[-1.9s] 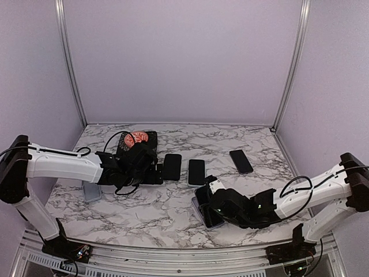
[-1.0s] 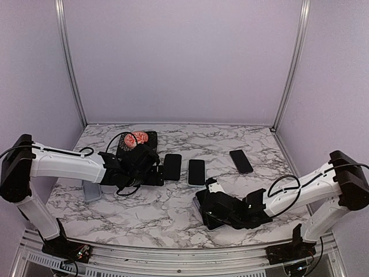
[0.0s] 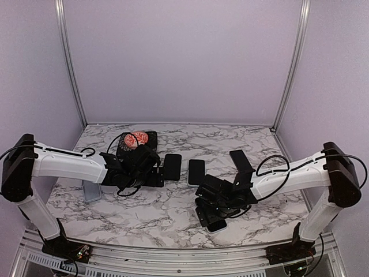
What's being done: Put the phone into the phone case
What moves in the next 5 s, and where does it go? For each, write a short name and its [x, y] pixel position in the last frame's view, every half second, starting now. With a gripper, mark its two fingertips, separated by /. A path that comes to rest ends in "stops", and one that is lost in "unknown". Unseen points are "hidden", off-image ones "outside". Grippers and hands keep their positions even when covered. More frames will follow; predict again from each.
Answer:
black phone: [210, 214] [210, 214] [209, 212] [207, 197] [200, 167] [197, 164] [190, 180] [185, 199] [183, 203] [184, 204] [188, 196]
lavender phone case: [210, 215] [210, 215] [209, 213] [206, 197] [200, 167] [196, 164] [190, 180] [185, 199] [183, 203] [184, 203] [188, 196]
robot's left gripper: [139, 174]/[163, 176] [139, 174]/[162, 176] [143, 173]/[166, 177] [168, 182]/[187, 183] [186, 162]/[198, 165] [191, 155]/[194, 156] [189, 166]/[192, 168] [184, 198]/[185, 201] [181, 196]/[182, 199] [182, 197]/[182, 201] [184, 197]/[185, 200]
robot's right gripper: [200, 220]/[223, 211] [204, 225]/[221, 217] [204, 224]/[220, 217] [202, 209]/[218, 202] [192, 178]/[210, 170] [188, 179]/[205, 169] [192, 183]/[212, 167] [195, 184]/[202, 162] [180, 196]/[179, 182] [178, 194]/[178, 193] [184, 184]/[183, 182]

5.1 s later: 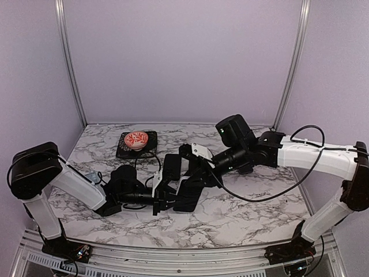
black phone: [189, 194] [191, 157] [191, 155] [191, 165] [194, 173] [197, 189] [197, 205] [199, 208] stops
lavender phone case: [189, 194] [191, 157] [191, 155] [191, 165] [194, 173] [197, 189] [197, 206] [199, 209] stops
light blue phone case: [92, 189] [92, 189] [92, 189] hidden hidden [92, 189] [92, 189] [92, 189] [92, 189] [92, 189] [102, 192]
robot's left gripper: [185, 197]/[186, 199] [190, 162]/[191, 163] [190, 160]/[191, 161] [190, 171]/[190, 173] [188, 165]/[191, 175] [153, 158]/[174, 162] [146, 161]/[168, 164] [131, 163]/[154, 163] [109, 168]/[133, 169] [98, 187]/[112, 187] [99, 191]/[108, 191]
robot's right gripper: [185, 185]/[184, 178] [201, 176]/[201, 160] [200, 177]/[199, 167] [197, 159]/[196, 154] [197, 165]/[197, 164] [204, 198]/[205, 199] [200, 201]/[201, 202] [202, 201]/[207, 203] [216, 188]/[226, 188] [231, 177]/[243, 175] [234, 183]/[245, 180]

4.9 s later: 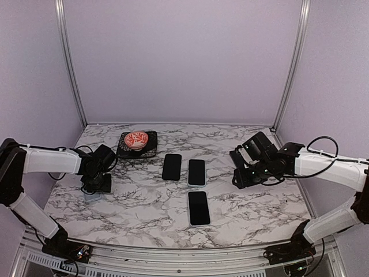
black phone: [241, 162] [241, 162] [241, 162] [241, 162] [241, 162] [241, 162] [241, 162] [242, 162] [227, 163] [200, 170] [176, 204]
light blue phone case: [92, 189] [128, 200] [164, 212] [172, 211] [172, 209] [172, 208] [172, 208] [172, 208] [174, 208] [178, 208] [179, 208]
robot's left gripper: [96, 189]/[107, 189] [104, 190]/[104, 190] [176, 217]/[176, 217] [178, 217]/[178, 217] [178, 215]/[184, 215] [158, 175]/[183, 172] [138, 186]/[160, 187] [142, 207]/[151, 210] [153, 214]/[159, 217] [164, 219]/[169, 220] [135, 194]/[152, 193]
robot's right gripper: [233, 182]/[244, 179] [233, 174]/[244, 171] [233, 175]/[244, 171] [233, 173]/[244, 169] [234, 170]/[249, 166] [235, 159]/[253, 158] [232, 164]/[250, 162] [236, 165]/[248, 162] [234, 154]/[248, 152] [190, 177]/[207, 173] [169, 208]/[187, 204]

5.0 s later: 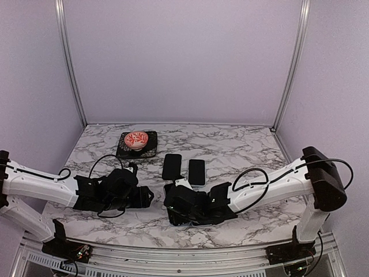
black phone: [176, 204] [177, 202] [177, 205] [177, 208] [178, 211] [179, 213] [179, 214] [176, 214] [172, 215] [177, 220] [179, 225]
light blue phone case: [179, 208] [179, 208] hidden hidden hidden [179, 215] [179, 215] [176, 215] [172, 216] [177, 221] [179, 225]
robot's left gripper: [138, 197]/[153, 196] [127, 198]/[144, 196] [123, 201]/[140, 199] [123, 200]/[139, 198] [121, 201]/[137, 199] [121, 201]/[137, 199] [122, 202]/[138, 201] stops
robot's right gripper: [169, 208]/[187, 203] [169, 206]/[188, 203] [168, 209]/[187, 207] [169, 212]/[188, 211] [169, 214]/[188, 213] [167, 219]/[191, 215] [172, 218]/[196, 214] [164, 226]/[187, 218] [161, 227]/[185, 218] [173, 233]/[192, 224] [175, 239]/[195, 227]

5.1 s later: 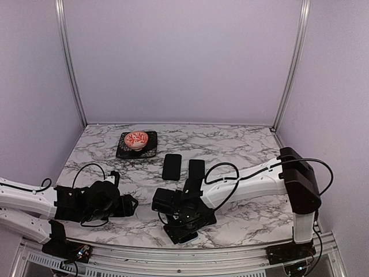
black phone: [179, 225] [177, 225] [172, 209] [164, 194] [157, 186] [157, 194] [155, 215] [156, 220] [156, 221] [152, 217] [149, 210]
light blue phone case: [179, 226] [177, 226] [172, 209] [164, 194] [156, 186] [156, 194] [155, 214] [156, 219] [156, 220] [152, 216] [149, 209]
robot's left gripper: [122, 204]/[138, 203] [122, 204]/[138, 203] [130, 204]/[144, 203] [140, 188]/[148, 188] [149, 181]/[150, 181] [149, 192]/[150, 193] [150, 211]/[151, 213] [151, 217]/[152, 220] [150, 217]/[150, 220] [147, 214]/[147, 218] [145, 209]/[145, 212]
robot's right gripper: [174, 239]/[194, 227] [174, 238]/[192, 227] [170, 225]/[188, 215] [148, 205]/[168, 194] [148, 204]/[168, 191] [156, 202]/[180, 183] [153, 201]/[161, 171] [147, 217]/[147, 198] [151, 212]/[151, 207] [160, 212]/[161, 193] [155, 204]/[155, 203]

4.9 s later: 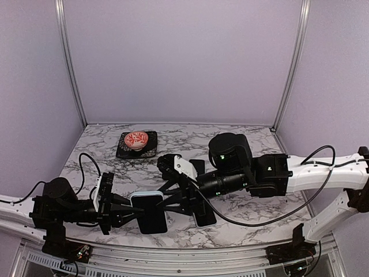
black phone: [149, 214] [149, 201] [152, 190] [154, 181] [167, 167] [163, 198] [165, 203] [167, 207] stops
light blue phone case: [149, 212] [149, 200] [152, 189] [154, 181] [167, 167] [163, 198] [165, 203] [167, 207] stops
robot's left gripper: [144, 208]/[144, 211] [142, 196]/[143, 198] [140, 185]/[141, 198] [152, 202]/[152, 204] [116, 169]/[129, 175] [114, 181]/[137, 185] [116, 182]/[139, 185] [111, 178]/[133, 180] [95, 173]/[117, 172] [89, 147]/[110, 143] [84, 153]/[105, 152]
robot's right gripper: [157, 206]/[158, 193] [156, 210]/[158, 195] [159, 205]/[160, 203] [164, 194]/[164, 192] [172, 178]/[173, 177] [167, 206]/[168, 206] [166, 211]/[170, 212] [170, 213]/[177, 214] [191, 189]/[200, 189] [226, 211]/[232, 210] [213, 218]/[219, 216]

